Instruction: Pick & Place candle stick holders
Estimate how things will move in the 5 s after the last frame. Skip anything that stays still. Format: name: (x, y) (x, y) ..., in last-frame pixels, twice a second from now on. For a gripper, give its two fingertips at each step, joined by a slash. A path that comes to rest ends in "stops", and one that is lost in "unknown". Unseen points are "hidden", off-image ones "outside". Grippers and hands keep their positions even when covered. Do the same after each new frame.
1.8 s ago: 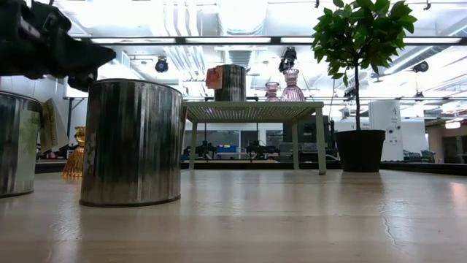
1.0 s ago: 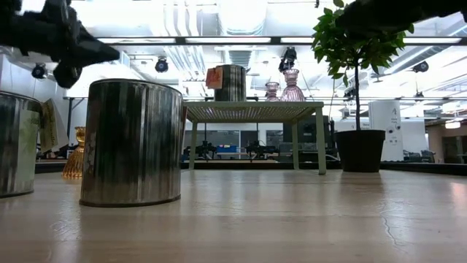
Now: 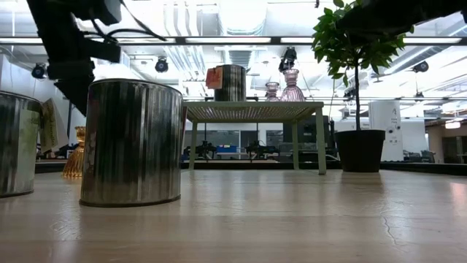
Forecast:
amber glass candlestick holder: (82, 153) (82, 153) (81, 153) (80, 153) hidden hidden (137, 85) (171, 70) (205, 79) (239, 88) (249, 87)
robot's left gripper: (95, 109)/(95, 113) (86, 120)/(83, 123) (92, 122)/(89, 125) (91, 130)/(89, 132) (91, 130)/(91, 131) (114, 103)/(114, 104) (138, 62)/(138, 63) (174, 49)/(174, 50) (217, 49)/(217, 50) (240, 74)/(241, 74) (249, 72)/(249, 73)
robot's right gripper: (326, 43)/(326, 43) (327, 46)/(327, 46) (327, 47)/(327, 47) (328, 49)/(328, 49) (328, 49)/(328, 49) (328, 49)/(328, 49) (328, 49)/(328, 49) (328, 49)/(328, 49) (328, 50)/(328, 50) (329, 55)/(329, 55) (330, 57)/(330, 57)

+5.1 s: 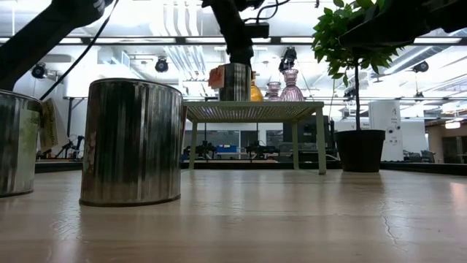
amber glass candlestick holder: (251, 87) (252, 81) (252, 75) (254, 80) (256, 86) (255, 90) (254, 91) (252, 92) stops
small pink glass candlestick holder: (274, 94) (279, 94) (284, 94) stops
robot's left gripper: (250, 72)/(250, 73) (252, 69)/(252, 69) (245, 56)/(246, 56) (249, 59)/(250, 59) (249, 71)/(250, 71) (250, 71)/(251, 71) (251, 77)/(252, 77) (250, 77)/(252, 77) (256, 72)/(259, 71) (245, 66)/(245, 66) (240, 78)/(240, 78)
robot's right gripper: (330, 57)/(330, 57) (330, 57)/(330, 57) (331, 61)/(331, 61) (330, 60)/(330, 60) (330, 60)/(330, 60) (331, 60)/(331, 60) stops

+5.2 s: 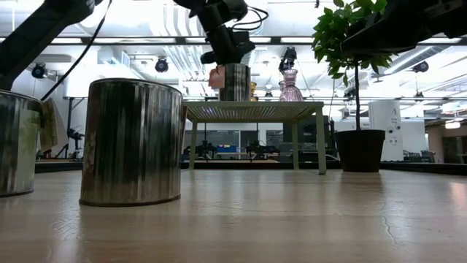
amber glass candlestick holder: (249, 94) (253, 94) (257, 94) (260, 94) stops
robot's left gripper: (239, 80)/(239, 80) (241, 88)/(241, 88) (248, 88)/(248, 88) (254, 84)/(254, 84) (249, 66)/(249, 66) (235, 40)/(235, 40) (226, 19)/(226, 19) outside (148, 69)/(138, 59) (143, 88)/(133, 80) (142, 102)/(136, 98)
robot's right gripper: (331, 63)/(331, 63) (332, 63)/(331, 63) (332, 64)/(332, 64) (332, 66)/(332, 66) (332, 66)/(332, 66) (332, 66)/(332, 66) (333, 67)/(333, 67) (332, 63)/(332, 63) (329, 54)/(328, 54) stops

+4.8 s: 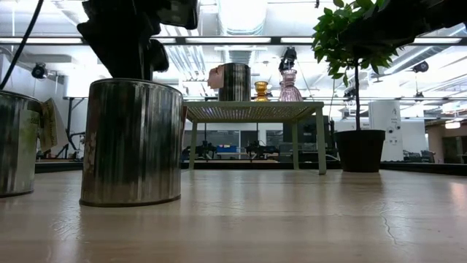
metal tin with brown tag: (132, 143) (125, 143) (140, 124) (164, 78) (176, 58) (187, 74) (208, 89) (208, 91) (204, 93) stops
robot's left gripper: (145, 96)/(138, 90) (146, 96)/(145, 95) (159, 79)/(159, 79) (174, 44)/(174, 44) (170, 39)/(170, 39) (178, 57)/(178, 57) (204, 78)/(204, 78) (199, 83)/(200, 83) (196, 86)/(196, 86) (194, 85)/(199, 84) (177, 60)/(181, 58)
robot's right gripper: (329, 54)/(329, 54) (329, 54)/(329, 54) (329, 55)/(329, 55) (329, 55)/(329, 55) (329, 55)/(329, 55) (329, 54)/(328, 54) (329, 56)/(329, 56) (330, 60)/(330, 60) stops

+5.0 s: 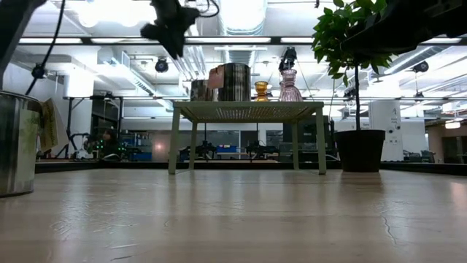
metal tin with green label: (1, 144) (1, 144) (1, 144) (13, 144) (25, 144) (116, 110) (173, 69) (192, 76) (197, 82) stops
robot's left gripper: (177, 60)/(181, 58) (153, 29)/(154, 24) (43, 68)/(35, 63) (17, 108)/(6, 104) (47, 109)/(46, 109) (123, 76)/(123, 76) (169, 48)/(169, 48) (183, 62)/(183, 62) (191, 73)/(191, 73) (192, 73)/(193, 73) (188, 71)/(191, 70)

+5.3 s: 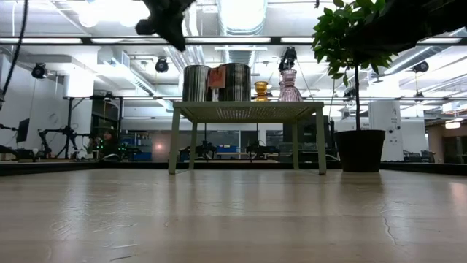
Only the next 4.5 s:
robot's left gripper: (184, 50)/(185, 49) (197, 6)/(197, 5) (139, 9)/(139, 9) (114, 46)/(113, 45) (109, 52)/(109, 52) stops
robot's right gripper: (330, 59)/(330, 59) (332, 29)/(332, 29) (350, 42)/(350, 42) (359, 67)/(359, 67) (364, 57)/(364, 57) (367, 62)/(367, 62) stops

